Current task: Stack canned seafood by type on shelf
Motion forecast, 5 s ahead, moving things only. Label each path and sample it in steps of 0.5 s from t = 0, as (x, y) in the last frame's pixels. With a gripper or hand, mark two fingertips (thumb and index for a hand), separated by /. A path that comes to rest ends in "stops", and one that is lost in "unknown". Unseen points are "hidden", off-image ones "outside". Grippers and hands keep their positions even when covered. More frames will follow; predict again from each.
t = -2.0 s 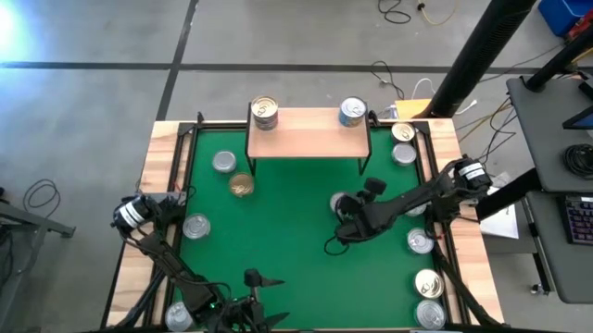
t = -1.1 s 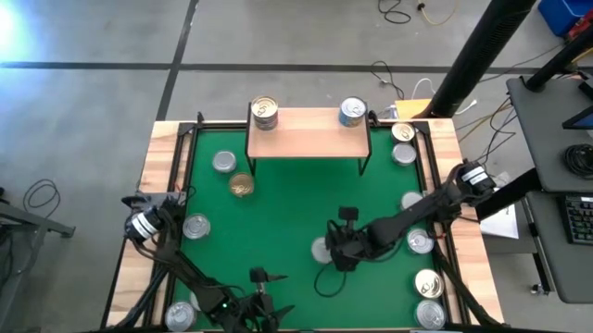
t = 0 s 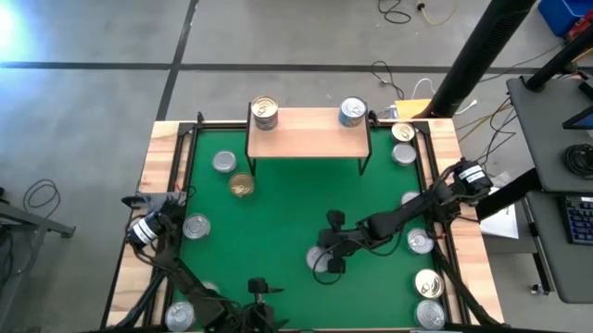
silver pull-tab seafood can: (319, 259) (323, 253) (328, 247) (331, 243) (325, 249) (316, 260) (314, 262) (314, 262) (303, 256) (288, 258) (278, 260)
robot's left gripper: (285, 292)/(288, 321) (282, 295)/(286, 324) (282, 290)/(288, 318) (282, 286)/(288, 314) (282, 285)/(288, 313) (282, 285)/(288, 313) (281, 286)/(287, 314) (280, 292)/(283, 320) (261, 271)/(263, 296) (251, 264)/(251, 287) (256, 250)/(256, 273)
robot's right gripper: (316, 245)/(316, 245) (318, 269)/(318, 269) (332, 258)/(332, 258) (339, 241)/(339, 241) (328, 230)/(328, 230) (305, 255)/(305, 254) (321, 279)/(321, 279) (329, 277)/(329, 277) (317, 252)/(317, 252) (301, 255)/(301, 254) (294, 266)/(294, 266)

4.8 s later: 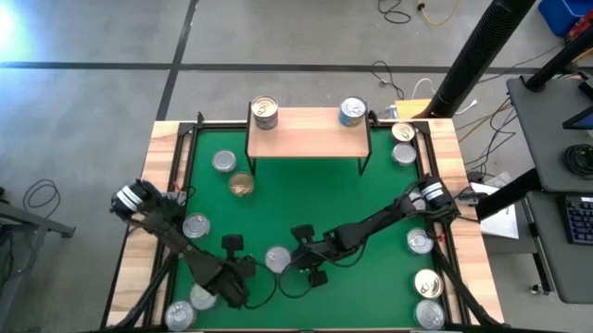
silver pull-tab seafood can: (278, 260) (279, 261) (284, 266) (284, 266) (287, 276) (283, 280) (284, 278) (284, 280) (293, 287) (294, 285) (293, 275)
robot's left gripper: (244, 249)/(244, 272) (269, 253)/(269, 277) (269, 283)/(262, 308) (264, 247)/(267, 270) (276, 261)/(276, 284) (275, 269)/(273, 293) (275, 267)/(275, 293) (283, 269)/(283, 296) (295, 273)/(295, 299) (297, 269)/(298, 293) (292, 260)/(295, 283)
robot's right gripper: (295, 260)/(295, 260) (295, 270)/(295, 269) (301, 270)/(301, 269) (298, 272)/(298, 272) (300, 278)/(300, 278) (296, 267)/(296, 267) (307, 277)/(307, 277) (300, 285)/(300, 284) (303, 286)/(303, 285) (304, 283)/(304, 283) (310, 277)/(310, 276)

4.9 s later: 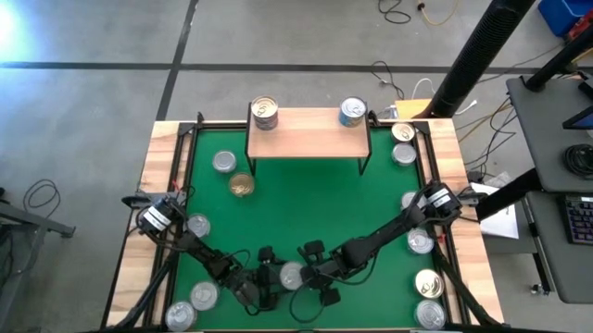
silver pull-tab seafood can: (293, 276) (293, 273) (291, 245) (290, 198) (286, 172) (282, 151) (281, 145) (286, 143) (295, 137) (305, 129) (315, 121)
robot's left gripper: (292, 262)/(295, 286) (292, 260)/(294, 284) (291, 235)/(293, 260) (287, 188)/(290, 212) (280, 142)/(286, 163) (276, 130)/(282, 150) (278, 135)/(284, 155) (275, 136)/(282, 157) (273, 137)/(278, 159) (274, 153)/(276, 180) (281, 181)/(280, 206)
robot's right gripper: (307, 278)/(307, 278) (318, 265)/(318, 265) (304, 261)/(304, 261) (306, 229)/(306, 228) (289, 149)/(289, 149) (276, 134)/(276, 134) (274, 138)/(274, 138) (284, 143)/(284, 143) (292, 140)/(292, 140) (310, 123)/(310, 123) (317, 115)/(317, 115)

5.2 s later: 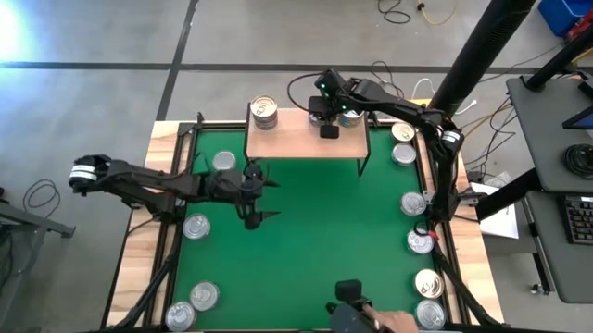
silver pull-tab seafood can: (204, 295) (204, 295) (204, 295) (204, 295) (204, 295) (204, 295) (205, 295) (207, 294) (207, 293) (251, 272) (267, 272)
robot's left gripper: (280, 188)/(281, 213) (266, 189)/(272, 212) (263, 197)/(270, 219) (254, 196)/(262, 217) (235, 177)/(249, 197) (236, 212)/(244, 235) (228, 264)/(231, 291) (209, 277)/(215, 290) (198, 297)/(198, 297) (250, 272)/(250, 272) (265, 260)/(265, 260)
robot's right gripper: (318, 114)/(318, 114) (322, 110)/(322, 110) (325, 112)/(325, 112) (316, 113)/(316, 113) (306, 151)/(306, 151) (322, 213)/(322, 213) (346, 221)/(346, 221) (335, 224)/(335, 223) (344, 229)/(344, 229) (351, 233)/(351, 233) (356, 243)/(356, 243)

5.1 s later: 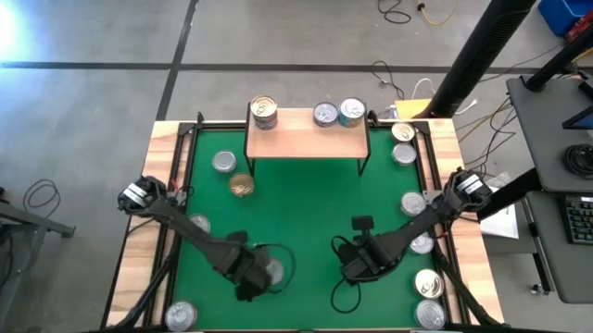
silver pull-tab seafood can: (271, 272) (271, 271) (298, 247) (309, 245) (305, 245) (311, 245) (311, 245) (311, 245) (311, 244) (311, 242) (311, 237)
robot's left gripper: (248, 267)/(248, 267) (259, 285)/(259, 285) (285, 242)/(285, 242) (281, 242)/(281, 242) (299, 257)/(299, 257) (283, 248)/(283, 248) (281, 246)/(281, 247) (287, 244)/(289, 254) (287, 242)/(289, 253) (295, 232)/(299, 243) (298, 233)/(302, 243)
robot's right gripper: (357, 245)/(357, 245) (352, 245)/(352, 245) (332, 260)/(332, 260) (324, 235)/(324, 235) (318, 246)/(318, 246) (326, 255)/(326, 255) (333, 253)/(333, 253) (327, 260)/(327, 253) (319, 260)/(325, 237) (308, 253)/(315, 230) (308, 249)/(314, 226)

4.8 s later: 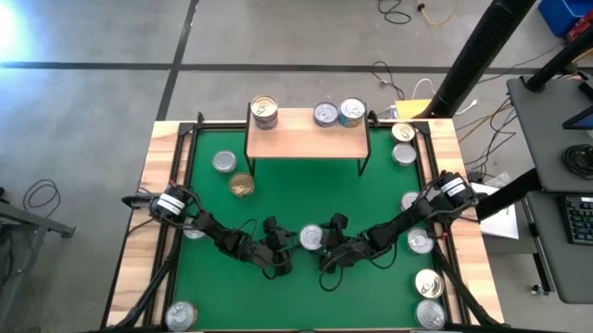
silver pull-tab seafood can: (311, 238) (311, 236) (312, 235) (307, 234) (302, 232) (307, 182) (320, 128) (320, 109) (322, 110) (324, 111) (320, 113)
hand on the left: outside outside outside outside outside outside outside (249, 330)/(256, 318) (252, 327)/(254, 312) (255, 323)/(252, 306) (254, 324)/(250, 306)
robot's left gripper: (298, 232)/(302, 243) (299, 233)/(302, 243) (303, 236)/(305, 247) (290, 230)/(292, 241) (259, 186)/(264, 196) (267, 150)/(269, 157) (291, 104)/(291, 110) (303, 90)/(303, 96) (310, 97)/(310, 102) (312, 99)/(311, 104) (311, 104)/(310, 109)
robot's right gripper: (308, 250)/(314, 227) (308, 247)/(315, 224) (308, 245)/(316, 223) (308, 251)/(313, 230) (303, 241)/(306, 219) (306, 195)/(311, 172) (320, 136)/(329, 114) (319, 115)/(328, 96) (319, 114)/(329, 96) (323, 116)/(332, 99) (316, 122)/(327, 106)

